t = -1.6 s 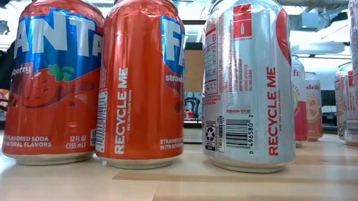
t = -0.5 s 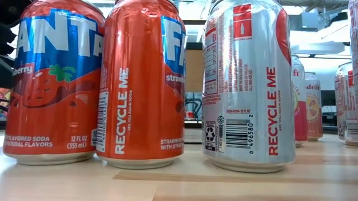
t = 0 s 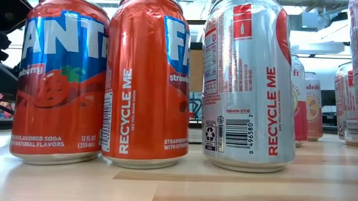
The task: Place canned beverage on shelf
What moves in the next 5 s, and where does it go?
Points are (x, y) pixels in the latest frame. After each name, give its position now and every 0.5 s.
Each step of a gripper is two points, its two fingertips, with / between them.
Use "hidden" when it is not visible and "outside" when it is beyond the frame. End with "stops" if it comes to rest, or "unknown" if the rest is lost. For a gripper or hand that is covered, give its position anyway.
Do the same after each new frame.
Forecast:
robot's left gripper: (56, 98)/(1, 77) (57, 96)/(3, 76) (39, 94)/outside (37, 94)/outside (45, 93)/outside (48, 94)/outside (52, 94)/outside (54, 94)/(1, 76) (54, 95)/(1, 75) (52, 98)/outside (43, 100)/outside
robot's right gripper: outside outside/(146, 11) outside/(109, 28) outside/(100, 39) outside/(80, 43) outside/(107, 15) outside/(110, 34) outside/(112, 30) outside/(114, 23) outside/(107, 44) (27, 17)/(80, 64)

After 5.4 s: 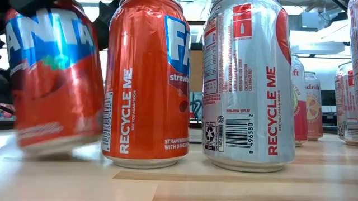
red Fanta strawberry can: (55, 73) (56, 62) (55, 49) (56, 38) (24, 67) (13, 71) (40, 66) (73, 31) (104, 9) hidden hidden
red Fanta strawberry can: (148, 82) (161, 82) (167, 82) (167, 82) (170, 82) (181, 83) stops
silver Diet Coke can: (248, 83) (253, 83) (256, 83) (256, 83) (261, 83) (282, 84) stops
robot's left gripper: (55, 99)/outside (65, 72)/(13, 36) (62, 64)/(16, 24) (52, 36)/outside (50, 21)/outside (35, 4)/outside (21, 12)/outside (22, 12)/outside (22, 15)/outside (32, 26)/outside (73, 56)/(73, 23)
robot's right gripper: (5, 3)/(63, 52) outside/(43, 46) outside/(37, 47) outside/(39, 43) outside/(52, 78) outside/(46, 61) outside/(75, 44) outside/(84, 9) outside outside (187, 17)/(183, 24)

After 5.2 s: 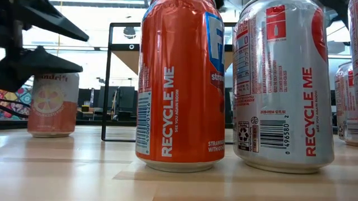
pink and white Spindrift grapefruit can: (54, 99) (68, 100) (70, 101) stops
robot's left gripper: (84, 61)/(88, 31) (96, 69)/(104, 44) (91, 75)/(100, 50) (89, 59)/(95, 37) (89, 59)/(95, 37) (88, 59)/(95, 37) (89, 59)/(95, 37) (88, 59)/(95, 37) (87, 62)/(92, 39) (86, 61)/(92, 38) (81, 15)/outside
robot's right gripper: (196, 29)/(190, 35) (200, 38)/(195, 44) (200, 51)/(194, 57) (194, 54)/(189, 58) (193, 55)/(189, 59) (193, 55)/(188, 60) (191, 55)/(189, 59) (187, 48)/(194, 51) (188, 44)/(198, 48) (190, 46)/(202, 50) (189, 45)/(201, 49)

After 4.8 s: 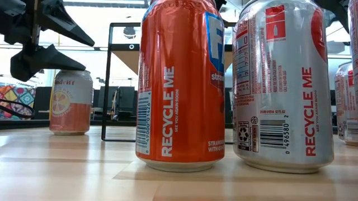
robot's left gripper: (84, 62)/(89, 36) outside outside outside outside outside outside outside stops
robot's right gripper: (189, 45)/(202, 49) (187, 46)/(200, 51) (187, 47)/(201, 52) (184, 59)/(198, 62) (186, 59)/(198, 62) (186, 57)/(193, 59) (188, 58)/(189, 61) (192, 60)/(190, 62) (194, 63)/(191, 64) (191, 62)/(191, 64) (187, 60)/(194, 64)

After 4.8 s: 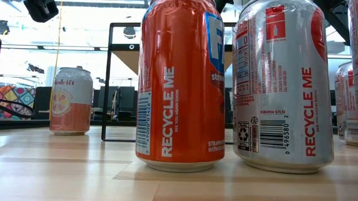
robot's right gripper: (188, 60)/(191, 64) (187, 60)/(197, 63) (188, 60)/(192, 61) (189, 60)/(189, 61) (186, 58)/(185, 59) (186, 57)/(191, 60) (183, 56)/(192, 60) (185, 57)/(189, 59) (184, 56)/(186, 57) (183, 55)/(189, 58) (186, 57)/(193, 61)

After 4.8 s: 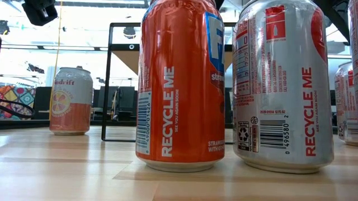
robot's left gripper: outside outside outside outside outside outside outside outside (72, 1)/outside stops
robot's right gripper: (184, 55)/(191, 59) (184, 57)/(191, 60) (185, 56)/(189, 59) (185, 56)/(189, 60) (178, 47)/(182, 49) (165, 48)/(166, 49) (164, 52)/(164, 52) (159, 42)/(159, 42) (161, 61)/(161, 61) (164, 64)/(164, 64) (171, 44)/(171, 44)

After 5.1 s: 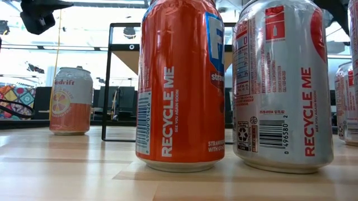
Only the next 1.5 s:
robot's right gripper: (179, 50)/(179, 50) (188, 61)/(188, 61) (190, 62)/(190, 62) (220, 2)/(220, 2)

